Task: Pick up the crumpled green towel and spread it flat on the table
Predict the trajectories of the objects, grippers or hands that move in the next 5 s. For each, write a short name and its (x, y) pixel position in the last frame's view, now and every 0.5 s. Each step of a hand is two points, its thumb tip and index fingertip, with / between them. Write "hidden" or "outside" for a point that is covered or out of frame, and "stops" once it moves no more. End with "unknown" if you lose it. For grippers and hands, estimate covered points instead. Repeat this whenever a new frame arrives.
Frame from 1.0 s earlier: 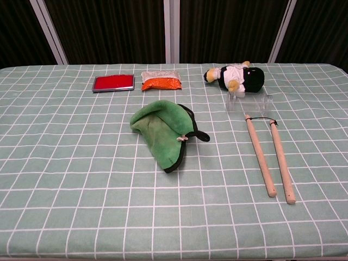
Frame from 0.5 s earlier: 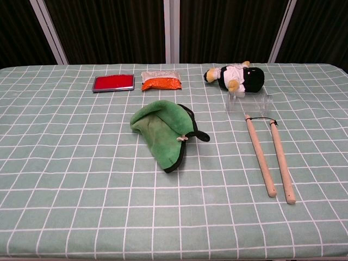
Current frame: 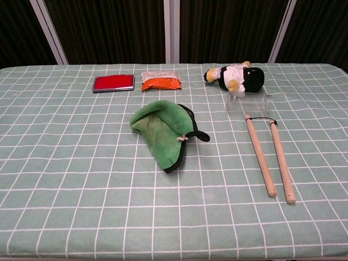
green towel with black trim: (165, 131) (165, 131) (165, 131) (165, 131) (164, 131) (163, 130) (163, 129) (166, 109) (166, 84) (156, 77) (147, 74)
left robot hand: outside outside outside outside outside outside outside outside outside (72, 116)/(85, 80) (97, 118)/(105, 88)
right robot hand: outside outside (227, 127)/(207, 105) (206, 132)/(184, 114) (189, 132)/(165, 113) (175, 126)/(162, 120) (167, 115)/(156, 110) (160, 57)/(156, 48) (154, 17)/(151, 7) (136, 11)/(134, 1) (125, 8)/(122, 0)

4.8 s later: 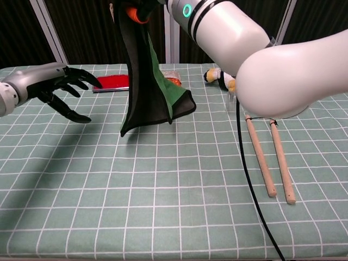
green towel with black trim: (151, 77) (142, 71) (138, 68) (137, 70) (138, 73) (136, 64) (131, 45) (129, 64) (130, 110) (139, 139) (140, 154)
left robot hand: (90, 120)/(102, 88) (107, 115)/(109, 88) (115, 113)/(113, 92) (109, 109)/(110, 96) (96, 94)/(103, 86) (78, 62)/(81, 50) (59, 22)/(60, 12) (57, 46)/(60, 38) (66, 107)/(69, 96) (76, 146)/(103, 117) (89, 142)/(105, 92)
right robot hand: (127, 10)/(125, 0) (122, 4)/(119, 0) (120, 1)/(117, 0) (125, 4)/(122, 0) (141, 5)/(139, 0) (163, 1)/(161, 0) (172, 0)/(169, 0) (180, 34)/(178, 31) (189, 88)/(189, 80) (200, 144)/(195, 122) (204, 134)/(185, 88)

